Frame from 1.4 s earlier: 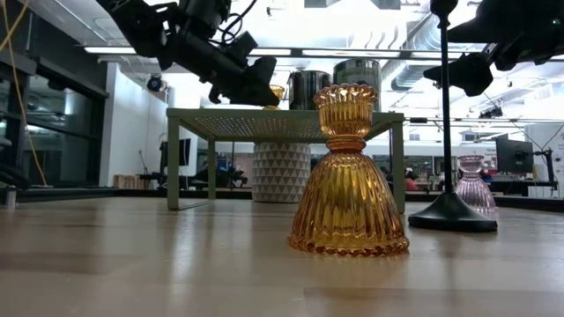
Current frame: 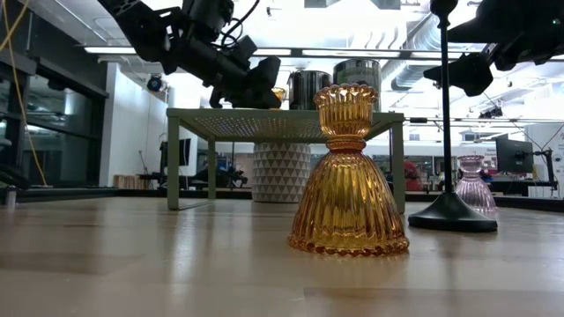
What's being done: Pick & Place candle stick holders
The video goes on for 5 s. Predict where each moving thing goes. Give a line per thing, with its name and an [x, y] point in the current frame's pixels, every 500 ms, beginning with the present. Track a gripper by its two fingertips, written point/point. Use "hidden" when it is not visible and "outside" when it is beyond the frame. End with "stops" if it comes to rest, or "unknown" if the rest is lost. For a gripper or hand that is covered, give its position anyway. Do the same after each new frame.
robot's left gripper: [272, 107]/[278, 105] [270, 108]/[281, 105] [265, 93]/[282, 91] [245, 61]/[259, 57] [247, 23]/[250, 4] outside outside [300, 10]/outside [308, 86]/[304, 61] [312, 143]/[304, 132] [356, 148]/[366, 136]

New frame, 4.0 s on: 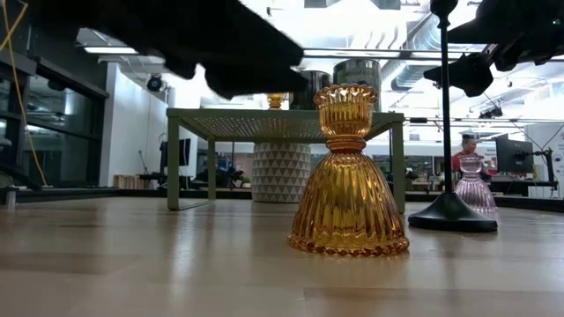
amber glass candlestick holder: [348, 173] [348, 173] [348, 173] [348, 173] [348, 173] [348, 173] [347, 173] [346, 173] [353, 155] [356, 106] [346, 48]
robot's left gripper: [308, 86]/[304, 61] [312, 143]/[304, 132] [356, 148]/[366, 136] [366, 148]/[385, 136] [367, 148]/[383, 137] [367, 148]/[382, 137] [369, 147]/[379, 140] [369, 147]/[379, 140] [374, 131]/[385, 121] [372, 90]/[383, 78] [363, 36]/[372, 20]

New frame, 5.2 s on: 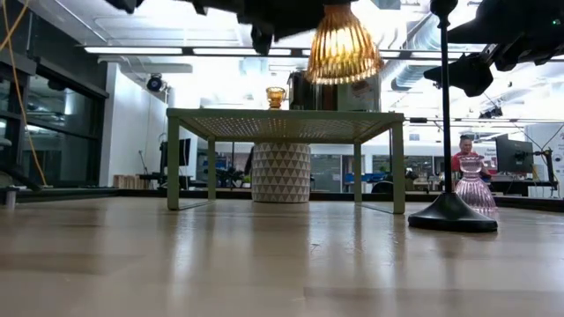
amber glass candlestick holder: [342, 25] [313, 46] [284, 68] [267, 84] [269, 90] [270, 93] [271, 94] [273, 95] stops
robot's left gripper: [353, 14]/outside [314, 8]/outside [290, 53]/[297, 48] [276, 82]/[283, 80] [277, 87]/[283, 84] [275, 87]/[281, 85] [275, 92]/[282, 90] [279, 93]/[286, 91] [280, 93]/[287, 90] stops

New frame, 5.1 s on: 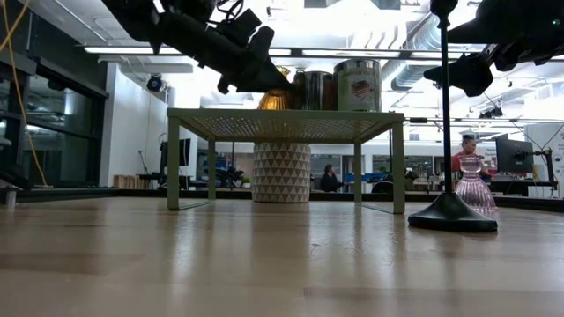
robot's left gripper: [282, 90]/[289, 86] [287, 94]/[294, 91] [282, 97]/[292, 93] [281, 96]/[295, 91] [276, 69]/[290, 61] [243, 47]/[246, 37] [211, 43]/[207, 32] [206, 33]/[210, 17] [195, 28]/[203, 12] stops
robot's right gripper: [442, 39]/[424, 73] [442, 39]/[424, 73] [442, 39]/[424, 73] [442, 39]/[424, 73] [442, 39]/[424, 73] [442, 39]/[424, 73] [442, 39]/[424, 73] [432, 51]/[423, 77] [432, 43]/[423, 76] [421, 40]/[423, 78] [430, 51]/[440, 78]

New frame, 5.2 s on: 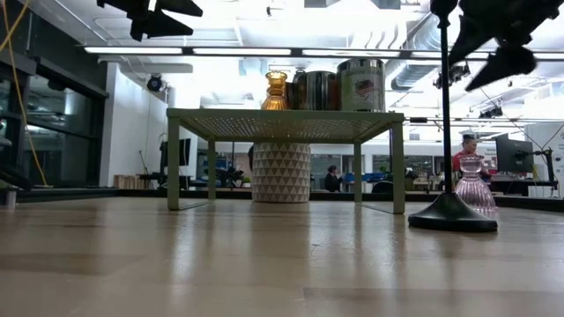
pink glass candlestick holder: [471, 187] [471, 187] [471, 187] [471, 187] [471, 187] [471, 187] [465, 186] [457, 186] stops
robot's right gripper: [441, 69]/[460, 89] [459, 85]/[486, 105] [457, 83]/[484, 106] [482, 120]/[522, 125] [473, 145]/[513, 141] [470, 162]/[510, 156] [460, 169]/[501, 166] [459, 169]/[495, 167] [466, 169]/[486, 168] [465, 172]/[480, 171] [461, 173]/[473, 172]

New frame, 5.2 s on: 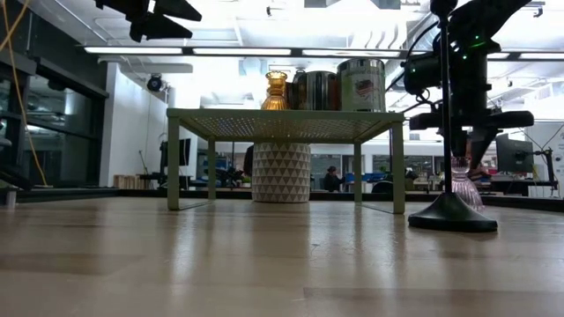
pink glass candlestick holder: [460, 186] [460, 185] [460, 184] [478, 175] [482, 155] [446, 117] [402, 76] [357, 35] [336, 19] [321, 9] [306, 0]
robot's left gripper: [192, 34]/[202, 18] [193, 34]/[202, 18] [193, 33]/[202, 18] [192, 33]/[202, 18] [193, 33]/[202, 18] [198, 30]/[205, 12] [213, 7]/outside outside outside outside outside
robot's right gripper: [461, 173]/[471, 172] [464, 173]/[468, 172] [463, 170]/[466, 170] [478, 155]/[480, 156] [484, 141]/[485, 141] [465, 80]/[466, 80] [435, 36]/[435, 36] [375, 9]/[375, 10] outside outside outside

